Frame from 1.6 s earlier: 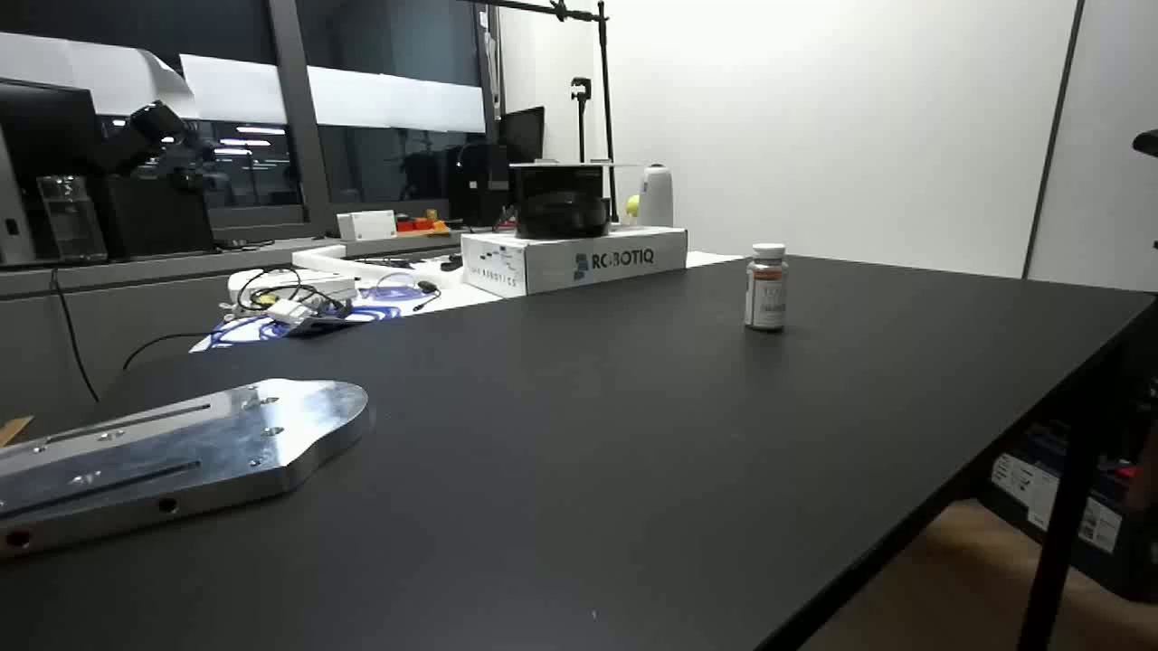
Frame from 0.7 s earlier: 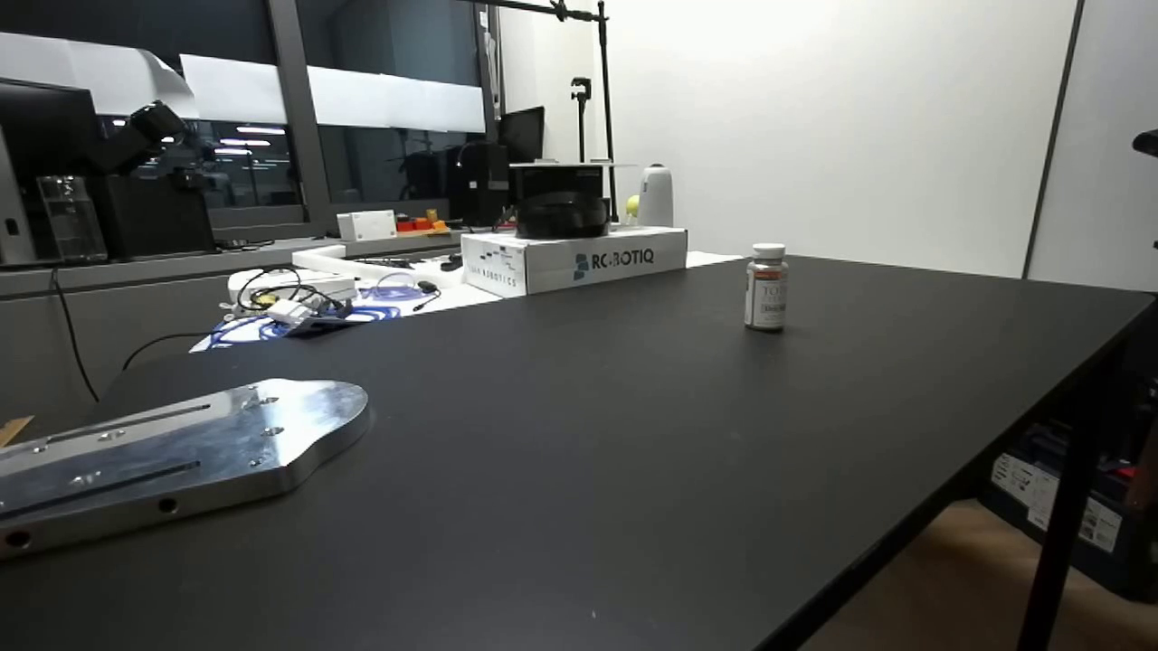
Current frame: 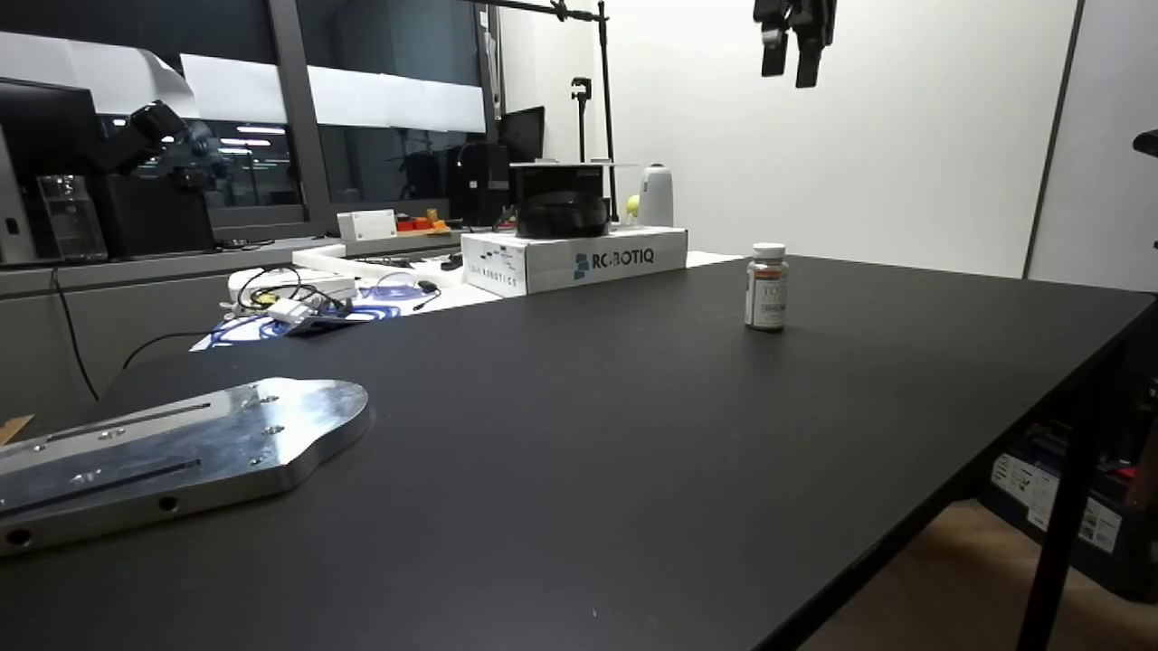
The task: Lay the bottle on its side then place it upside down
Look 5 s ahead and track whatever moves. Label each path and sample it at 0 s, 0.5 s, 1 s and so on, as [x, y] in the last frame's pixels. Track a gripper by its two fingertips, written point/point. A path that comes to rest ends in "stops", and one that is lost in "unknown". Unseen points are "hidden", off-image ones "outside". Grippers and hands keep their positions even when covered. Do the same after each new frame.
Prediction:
small white-capped bottle: [765, 288] [765, 288] [765, 288] [766, 288] [757, 259] [746, 202] [748, 181] [747, 188] [753, 222] [744, 253] [736, 274]
gripper: [805, 85]/[775, 74] [766, 175]/[724, 178] [782, 235]/[737, 244] [796, 261]/[757, 274] [788, 265]/[761, 272] [776, 148]/[748, 146] [776, 169]/[749, 169] [774, 176]/[745, 169] [784, 214]/[752, 202] [769, 241]/[737, 225] [762, 267]/[728, 252]

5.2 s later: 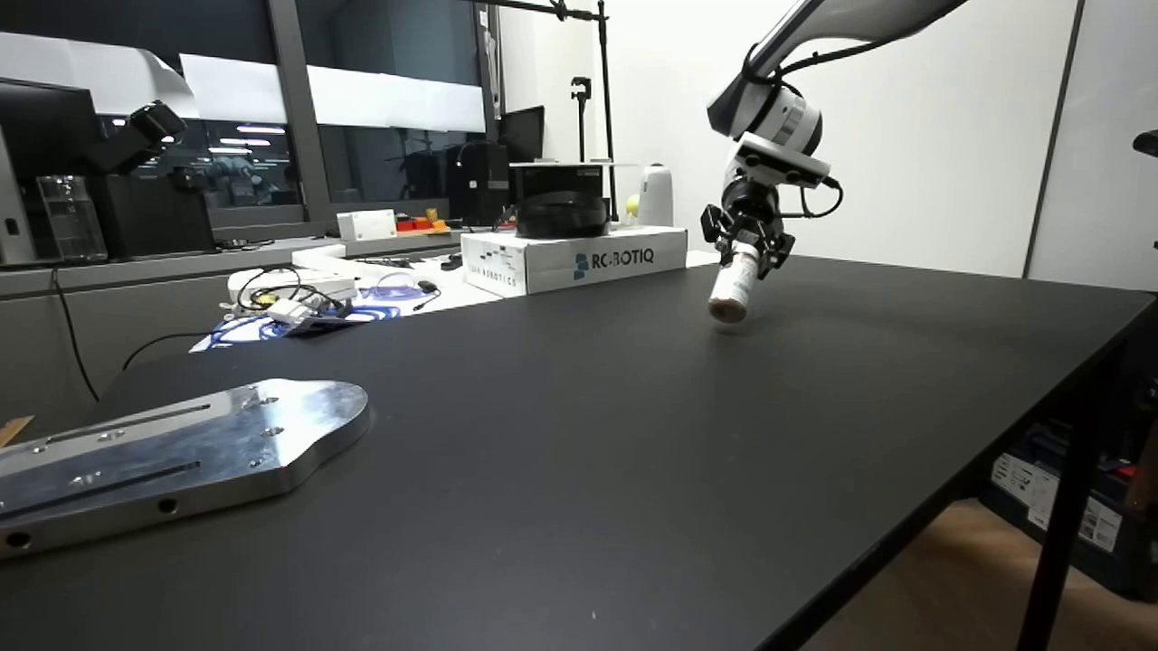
gripper: [761, 275]/[727, 261] [758, 280]/[724, 268] [763, 287]/[731, 282] [750, 282]/[710, 279] [729, 211]/[676, 208] [682, 173]/[630, 172] [687, 176]/[633, 174] [690, 176]/[636, 174] [703, 204]/[645, 202] [758, 236]/[699, 239] [765, 254]/[705, 253]

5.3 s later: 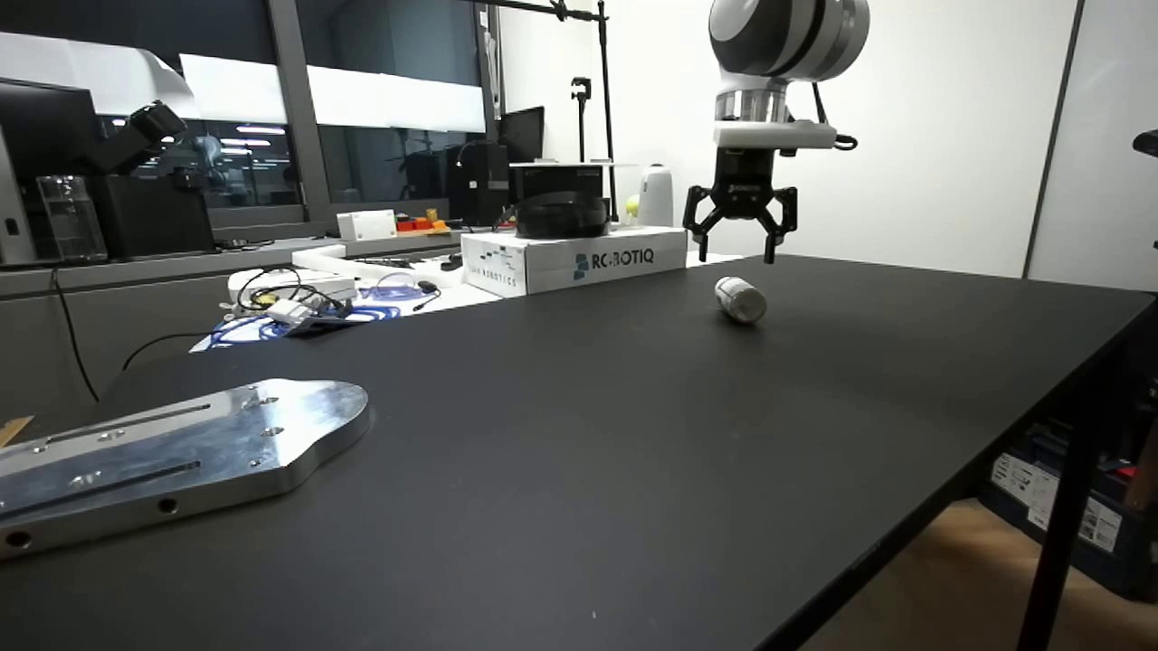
small white-capped bottle: [740, 300] [740, 300] [740, 300] [738, 296] [745, 269] [765, 235] [759, 253] [739, 276] [730, 290] stops
gripper: [765, 263]/[705, 262] [770, 275]/[710, 274] [771, 293]/[713, 293] [757, 302]/[722, 303] [763, 269]/[726, 267] [794, 223]/[754, 218] [783, 246]/[740, 243] [762, 270]/[719, 270] [754, 277]/[711, 278] stops

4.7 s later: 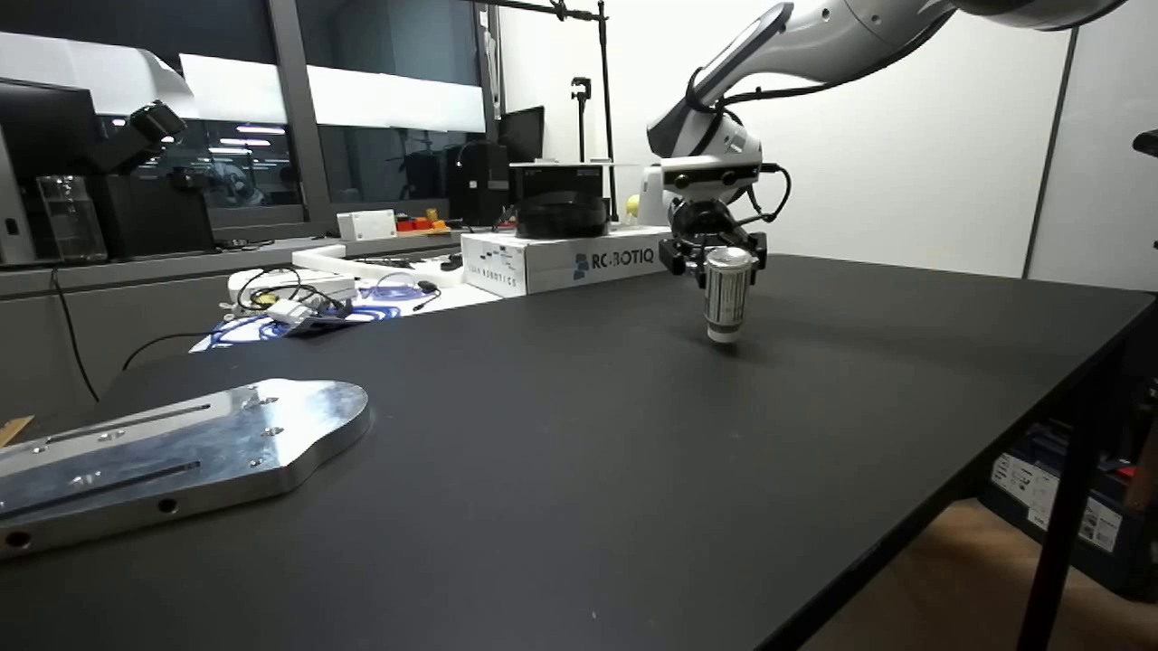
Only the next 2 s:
gripper: [750, 280]/[707, 283] [748, 278]/[705, 281] [757, 271]/[688, 275] [740, 237]/[669, 235] [738, 208]/[667, 200]

